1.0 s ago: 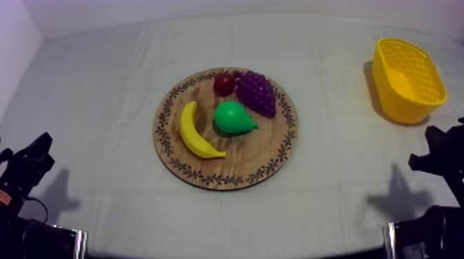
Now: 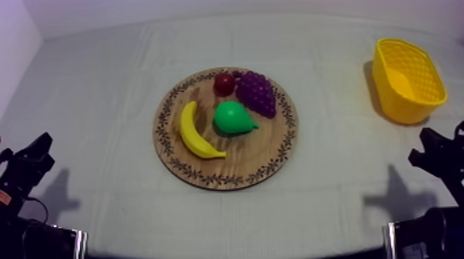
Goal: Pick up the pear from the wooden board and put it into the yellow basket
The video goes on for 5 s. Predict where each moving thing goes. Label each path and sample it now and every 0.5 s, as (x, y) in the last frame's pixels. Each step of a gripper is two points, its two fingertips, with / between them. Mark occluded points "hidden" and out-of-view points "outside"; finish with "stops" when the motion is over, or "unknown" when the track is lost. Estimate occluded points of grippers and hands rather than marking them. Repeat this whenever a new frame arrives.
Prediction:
right gripper: (426, 128)/(420, 134) (425, 129)/(419, 135) (422, 126)/(417, 133) (429, 101)/(425, 109) (432, 47)/(430, 55) (405, 15)/(405, 24) (381, 18)/(377, 44) (355, 20)/(347, 57) (282, 53)/(274, 93) (241, 85)/(233, 123) (232, 101)/(225, 131)

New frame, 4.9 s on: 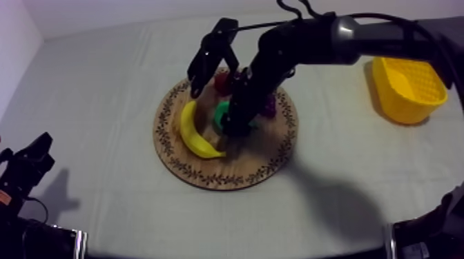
green pear: (233, 118) (233, 118) (234, 119) (249, 79) hidden (420, 14) (411, 54) (408, 73) (400, 77) (395, 75) (393, 74)
right gripper: (233, 100)/(225, 131) (231, 103)/(225, 132) (231, 109)/(225, 135) (246, 68)/(238, 94) outside (408, 7)/(428, 17) (399, 46)/(420, 59) (396, 65)/(417, 79) (401, 64)/(421, 81) (409, 49)/(424, 66) (418, 57)/(425, 72)

